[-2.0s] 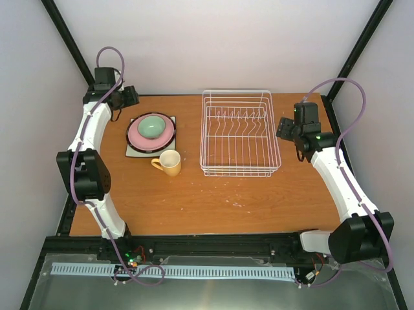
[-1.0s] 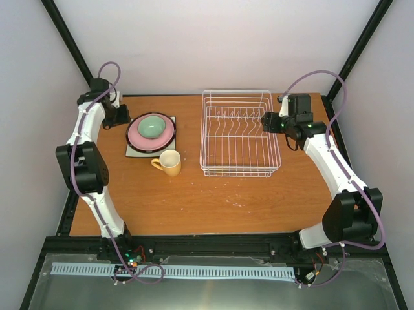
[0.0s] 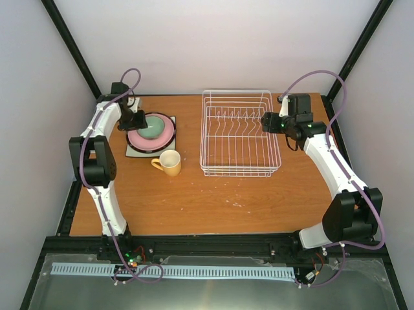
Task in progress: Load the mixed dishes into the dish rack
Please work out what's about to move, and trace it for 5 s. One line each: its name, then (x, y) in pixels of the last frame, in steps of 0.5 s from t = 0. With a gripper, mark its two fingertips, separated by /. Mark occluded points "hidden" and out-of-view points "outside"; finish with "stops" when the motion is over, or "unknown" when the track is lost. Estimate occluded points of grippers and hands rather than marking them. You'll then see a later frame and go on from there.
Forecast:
green bowl: (151, 127) (151, 127) (151, 127) (156, 124) (170, 105) (204, 93) (209, 95) stops
robot's left gripper: (139, 128)/(147, 127) (135, 123)/(143, 122) (137, 131)/(145, 129) (143, 131)/(144, 130) (162, 99)/(163, 98) (203, 91)/(202, 91) (206, 94)/(206, 94) (207, 98)/(207, 98) (208, 99)/(208, 99) (210, 97)/(210, 97) (211, 97)/(211, 97)
robot's right gripper: (262, 120)/(280, 121) (261, 121)/(279, 122) (261, 120)/(279, 121) (261, 119)/(279, 120) (256, 99)/(267, 105) (246, 95)/(241, 105) (229, 96)/(223, 107) (222, 98)/(216, 109) (222, 98)/(216, 108) (222, 98)/(217, 107) (222, 97)/(218, 105)

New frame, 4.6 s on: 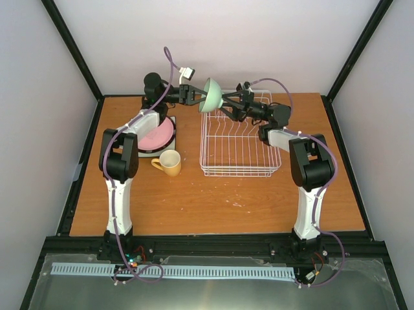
green bowl: (211, 96) (211, 96) (211, 95) (215, 96) (225, 97) (242, 124) (255, 146) (258, 147) (256, 150) stops
robot's left gripper: (211, 97)/(211, 97) (211, 97)/(211, 97) (213, 98)/(213, 97) (213, 96)/(212, 94) (195, 68)/(197, 68) (164, 64)/(173, 64) (143, 94)/(153, 95) (143, 95)/(154, 98) (155, 133)/(164, 138) (152, 154)/(161, 160) (153, 157)/(161, 162)
robot's right gripper: (222, 98)/(217, 106) (222, 97)/(218, 105) (221, 97)/(217, 105) (226, 98)/(222, 106) (239, 98)/(236, 106) (245, 112)/(251, 117) (264, 144)/(276, 146) (259, 143)/(271, 143) (256, 145)/(268, 145) stops

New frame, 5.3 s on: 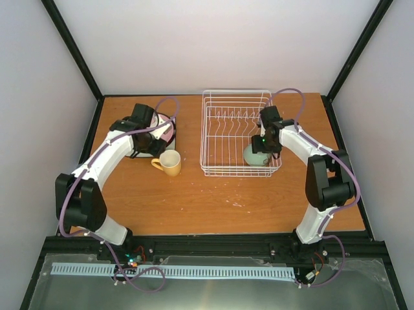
green bowl: (257, 155) (257, 157) (257, 157) (257, 158) (258, 161) (259, 164) stops
yellow mug: (169, 163) (169, 163) (169, 163) (169, 163) (171, 164) (177, 156) (192, 97) (202, 78) (205, 68) stops
robot's left gripper: (157, 146)/(165, 150) (163, 145)/(169, 149) (169, 150)/(175, 154) (167, 149)/(173, 153) (167, 154)/(171, 157) (172, 151)/(172, 151) (182, 85)/(183, 85) (194, 83)/(194, 82) (201, 73)/(201, 73) (201, 75)/(201, 74) (200, 77)/(200, 76)
robot's right gripper: (254, 150)/(267, 149) (252, 148)/(269, 147) (257, 141)/(275, 140) (257, 140)/(275, 140) (257, 140)/(275, 140) (257, 138)/(275, 138) (244, 114)/(261, 114) (225, 102)/(234, 99) (214, 102)/(222, 98) (209, 94)/(213, 91) (205, 85)/(208, 82)

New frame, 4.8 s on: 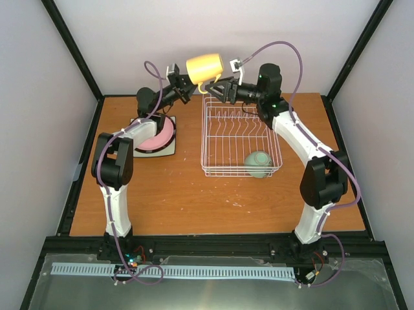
yellow mug: (205, 70) (203, 69) (202, 72) (203, 73) (224, 91) (239, 124) (241, 139) (239, 138) (234, 142) (235, 148) (236, 151)
robot's left gripper: (201, 76)/(200, 75) (200, 76)/(199, 76) (201, 78)/(197, 72) (195, 80)/(193, 72) (169, 78)/(175, 73) (140, 92)/(150, 88) (135, 110)/(146, 107) (121, 120)/(132, 116) (121, 125)/(132, 121) (119, 127)/(131, 123) (116, 134)/(127, 129)
robot's right gripper: (206, 88)/(210, 84) (204, 85)/(205, 84) (203, 86)/(204, 86) (204, 90)/(205, 89) (220, 99)/(221, 98) (245, 130)/(247, 130) (247, 150)/(248, 150) (245, 147)/(246, 147) (240, 152)/(242, 151) (241, 158)/(243, 157) (238, 160)/(245, 157)

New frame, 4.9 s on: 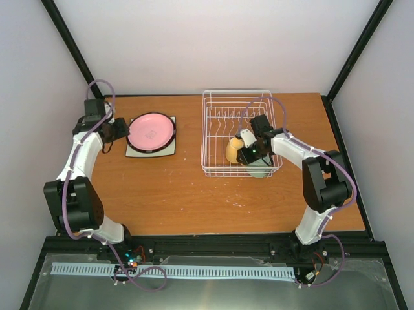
pink plate: (151, 132) (151, 132) (151, 132) (151, 132) (151, 132) (151, 130) (151, 125) (157, 114) (165, 104) stops
robot's left gripper: (117, 132)/(128, 128) (122, 137)/(127, 133) (123, 135)/(128, 131) (124, 137)/(129, 133) (127, 140)/(131, 136) (131, 139)/(132, 138) (132, 138)/(132, 138) (129, 117)/(129, 117) (139, 109)/(139, 109) (139, 113)/(139, 113) (137, 113)/(137, 113)
robot's right gripper: (238, 160)/(245, 157) (240, 144)/(249, 140) (244, 134)/(255, 129) (245, 130)/(256, 126) (245, 129)/(255, 125) (244, 129)/(254, 125) (243, 128)/(253, 124) (224, 111)/(233, 108) (202, 103)/(206, 105) (190, 95)/(193, 96) (183, 95)/(186, 97)

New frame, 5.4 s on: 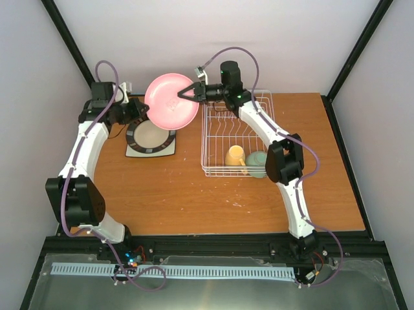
pink plate: (171, 101) (170, 101) (195, 88) (225, 77) (223, 89) (223, 106) (220, 111) (219, 112) (216, 114) stops
robot's left gripper: (149, 108)/(149, 108) (146, 107)/(155, 103) (136, 89)/(151, 86) (91, 77)/(110, 71) (90, 91)/(108, 85) (93, 108)/(110, 102) (92, 112)/(110, 107) (95, 119)/(112, 114) (98, 123)/(114, 118) (103, 132)/(118, 126) (114, 143)/(123, 137)
robot's right gripper: (177, 95)/(178, 96) (179, 99)/(180, 99) (194, 81)/(196, 81) (236, 78)/(239, 78) (233, 88)/(236, 89) (232, 100)/(235, 100) (227, 106)/(229, 106) (225, 107)/(228, 107) (213, 117)/(224, 116) (216, 116)/(231, 115) (231, 95)/(249, 96)

